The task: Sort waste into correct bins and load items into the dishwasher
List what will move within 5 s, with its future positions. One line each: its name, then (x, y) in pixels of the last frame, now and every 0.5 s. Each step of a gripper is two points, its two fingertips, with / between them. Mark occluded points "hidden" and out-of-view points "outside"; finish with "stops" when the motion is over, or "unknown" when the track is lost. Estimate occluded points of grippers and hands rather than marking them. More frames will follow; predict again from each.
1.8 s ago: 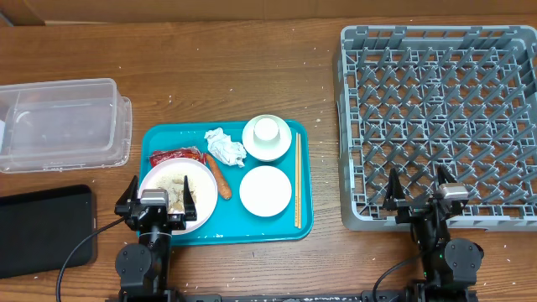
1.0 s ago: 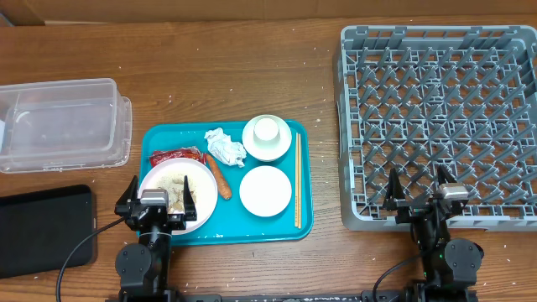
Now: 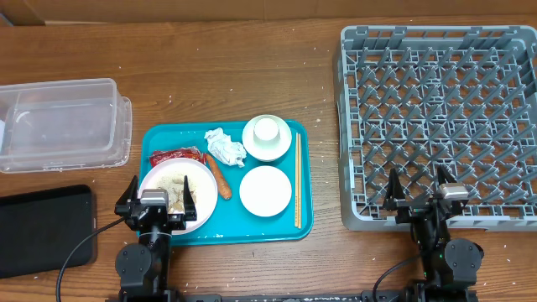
robot's left gripper: (138, 177)/(185, 177) (138, 176)/(185, 177) (172, 170)/(215, 186) (184, 140)/(222, 157) (193, 163)/(232, 170) (175, 186)/(218, 182) (192, 200)/(227, 191) (195, 210)/(222, 204) (201, 199)/(221, 194) (205, 193)/(216, 191) (207, 193)/(216, 192)

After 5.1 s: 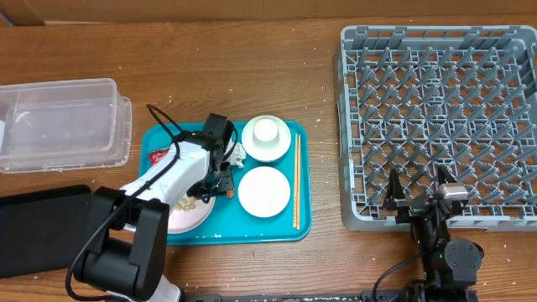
large pink plate: (177, 195) (172, 200) (168, 197) (157, 186) (120, 168) (81, 157) (39, 179) (36, 194) (37, 194) (27, 196) (37, 209)
rice and food scraps: (176, 192) (173, 197) (169, 195) (159, 185) (116, 171) (74, 163) (45, 195) (43, 211) (44, 223) (44, 232) (45, 236)
robot's left gripper: (209, 193)/(215, 192) (209, 196)/(209, 195) (205, 191)/(205, 191) (194, 180)/(194, 180) (172, 160)/(172, 160) (118, 133)/(118, 133) (62, 143)/(62, 143) (47, 161)/(47, 161) (27, 164)/(27, 163) outside outside

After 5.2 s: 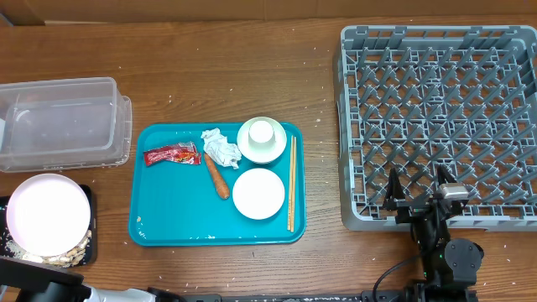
robot's left gripper: outside (33, 179)/(33, 164) (43, 194)/(54, 173) (64, 203)/(75, 184) (60, 204)/(71, 186) (61, 197)/(72, 180) (66, 197)/(77, 181) (68, 198)/(79, 181) (63, 197)/(77, 175) (59, 192)/(74, 170) (65, 195)/(79, 174)

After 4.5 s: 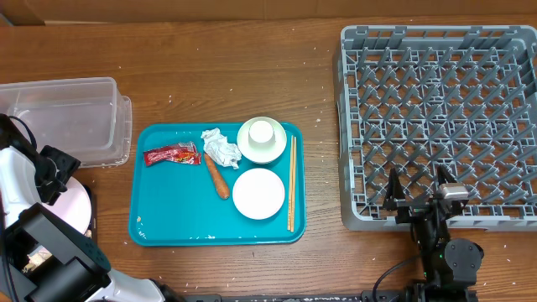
large pink plate: (50, 211) (49, 213) (48, 216) (47, 218) (41, 212) (43, 188) (47, 191) (30, 186) (24, 186) (23, 186) (51, 180)
robot's left gripper: (59, 192)/(74, 170) (65, 195)/(79, 174) (71, 194)/(82, 178) (78, 190)/(79, 188) (62, 177)/(62, 177) (54, 156)/(54, 156) (37, 160)/(37, 160) (1, 159)/(1, 159) outside outside outside

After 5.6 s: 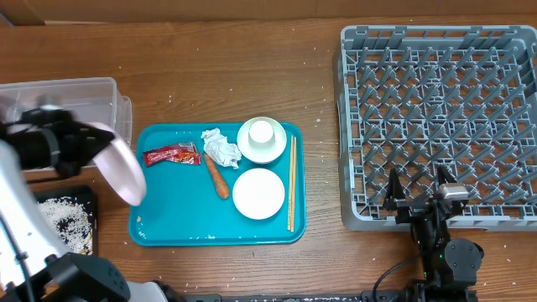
large pink plate: (117, 164) (147, 184) (167, 196) (175, 203) stops
robot's left gripper: (119, 137)/(119, 137) (173, 156)/(173, 156) (204, 177)/(204, 177) (199, 191)/(208, 188) (192, 182)/(216, 176) (204, 167)/(230, 159) (207, 174)/(227, 169) (207, 172)/(225, 167) (213, 173)/(227, 169) (221, 181)/(228, 180) (215, 172)/(221, 171)

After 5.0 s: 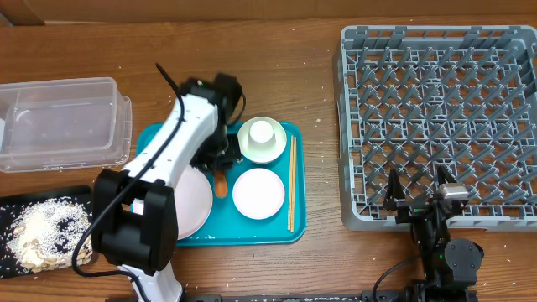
orange carrot: (218, 174) (138, 128) (81, 161) (64, 200) (59, 220) (58, 235) (58, 238) hidden hidden hidden (58, 238)
robot's left gripper: (215, 172)/(221, 171) (128, 127)/(134, 123) (37, 165)/(42, 159) (50, 207)/(53, 200) (55, 223)/(57, 217) (47, 233)/(52, 222) (66, 185)/(72, 168) (147, 130)/(175, 107) (172, 145)/(191, 127) (179, 150)/(189, 140) (179, 128)/(179, 128)

